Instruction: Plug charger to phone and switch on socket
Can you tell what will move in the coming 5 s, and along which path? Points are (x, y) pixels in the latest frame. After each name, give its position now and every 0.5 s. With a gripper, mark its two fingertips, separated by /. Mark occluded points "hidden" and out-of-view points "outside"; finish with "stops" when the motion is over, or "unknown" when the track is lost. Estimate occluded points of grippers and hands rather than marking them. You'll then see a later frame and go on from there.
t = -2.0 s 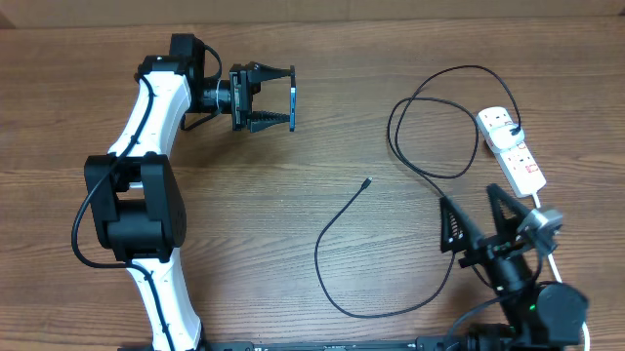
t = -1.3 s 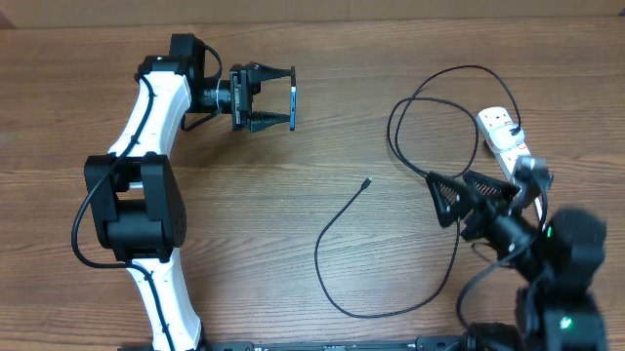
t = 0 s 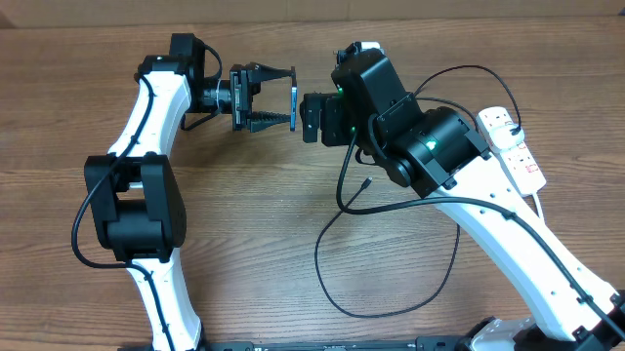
robot's right gripper: (306, 110)/(359, 106) (287, 115)/(336, 108) (277, 115)/(322, 114) (283, 109)/(319, 109) (287, 110)/(317, 110) (291, 114)/(317, 114) (292, 112)/(314, 113) (295, 111)/(314, 112) (291, 111)/(318, 112) (281, 101)/(331, 103) (416, 39)/(469, 64)

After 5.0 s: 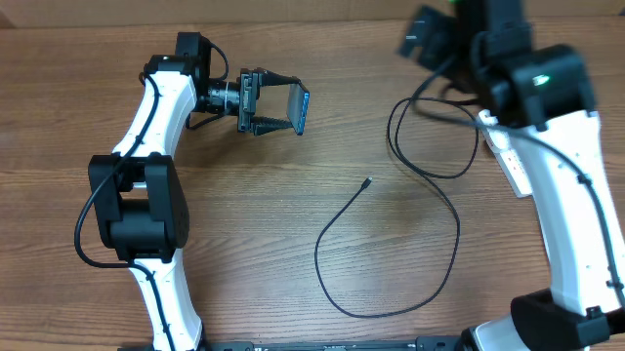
robot's right gripper: (416, 39)/(469, 64) (503, 75)/(551, 109) (500, 79)/(547, 112) (498, 78)/(545, 111) (494, 77)/(541, 110) (482, 76)/(528, 108) (378, 76)/(425, 83) (314, 93)/(361, 88) (284, 108)/(334, 107) (295, 102)/(331, 106) (299, 103)/(325, 106)

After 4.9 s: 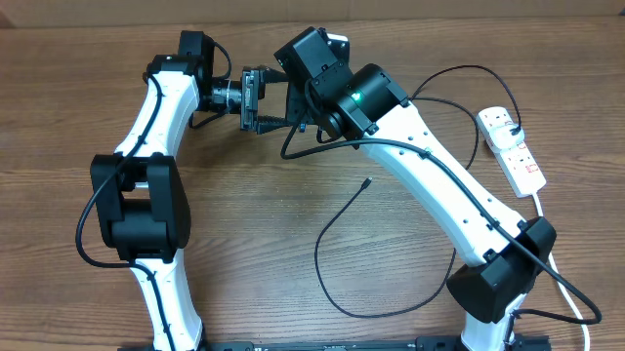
robot's left gripper: (299, 118)/(301, 84) (299, 117)/(301, 84) (299, 117)/(301, 84) (299, 117)/(301, 84) (299, 118)/(301, 84) (299, 118)/(301, 83) (299, 122)/(302, 72) (300, 112)/(302, 73) (300, 103)/(301, 83) (300, 101)/(301, 85) (300, 98)/(301, 89)
robot's right gripper: (299, 103)/(326, 105) (293, 110)/(312, 111) (300, 106)/(313, 106) (302, 105)/(312, 105) (304, 106)/(310, 106) (308, 106)/(309, 106) (312, 103)/(312, 103) (323, 95)/(323, 95) (319, 95)/(319, 95) (311, 100)/(311, 100) (309, 100)/(309, 100)

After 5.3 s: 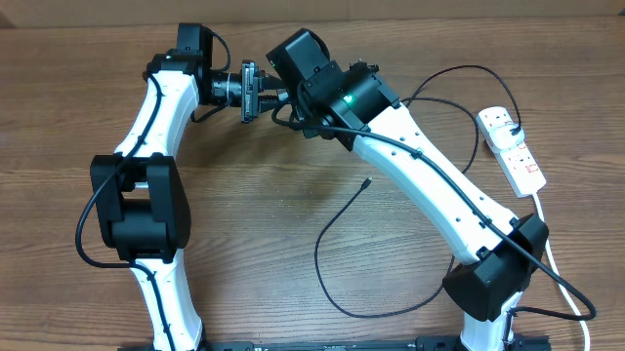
Galaxy smartphone: (299, 98) (298, 96) hidden (296, 98) (286, 106) (261, 105) (267, 82) (283, 64) (288, 61) stops
robot's left gripper: (300, 97)/(301, 89) (299, 92)/(299, 92) (300, 94)/(300, 94) (296, 97)/(296, 97) (277, 106)/(277, 106) (243, 97)/(243, 97) (266, 79)/(266, 79) (287, 62)/(287, 62) stops
robot's right gripper: (305, 99)/(305, 99) (303, 97)/(304, 102) (290, 76)/(311, 121) (402, 73)/(434, 114) (430, 125)/(466, 158) (378, 167)/(411, 189) (363, 180)/(388, 195) (357, 182)/(375, 193) (353, 194)/(369, 204) (363, 187)/(377, 198) (362, 188)/(374, 197)

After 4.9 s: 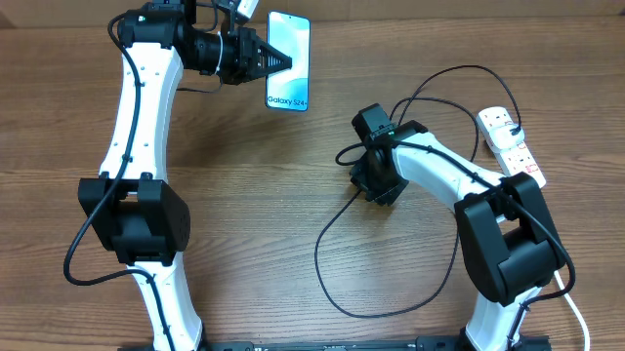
robot's right gripper: (363, 188)/(375, 197) (362, 190)/(374, 198) (359, 189)/(365, 193) stops

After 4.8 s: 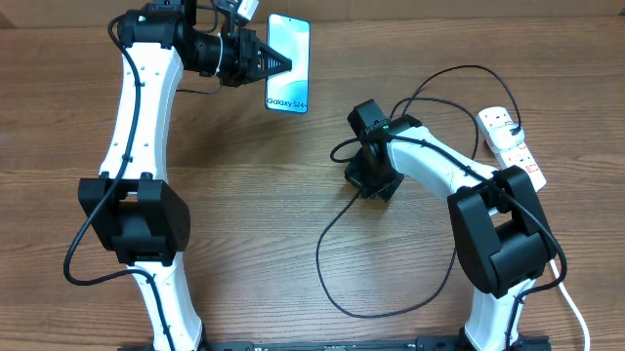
Galaxy smartphone: (288, 63) (293, 53) (296, 37) (299, 19) (314, 26) (330, 34) (338, 38) stops
black charger cable plug: hidden hidden hidden (326, 138) (328, 124) (331, 109) (332, 99) stops
robot's left gripper: (288, 65)/(288, 65) (288, 63)/(288, 63) (296, 30)/(297, 30) (300, 16)/(300, 16) (341, 34)/(341, 34) stops
robot's right gripper: (365, 191)/(365, 191) (364, 191)/(364, 191) (353, 156)/(353, 156) (326, 153)/(326, 153) (328, 143)/(328, 143) (334, 119)/(334, 119) (330, 114)/(330, 114) stops

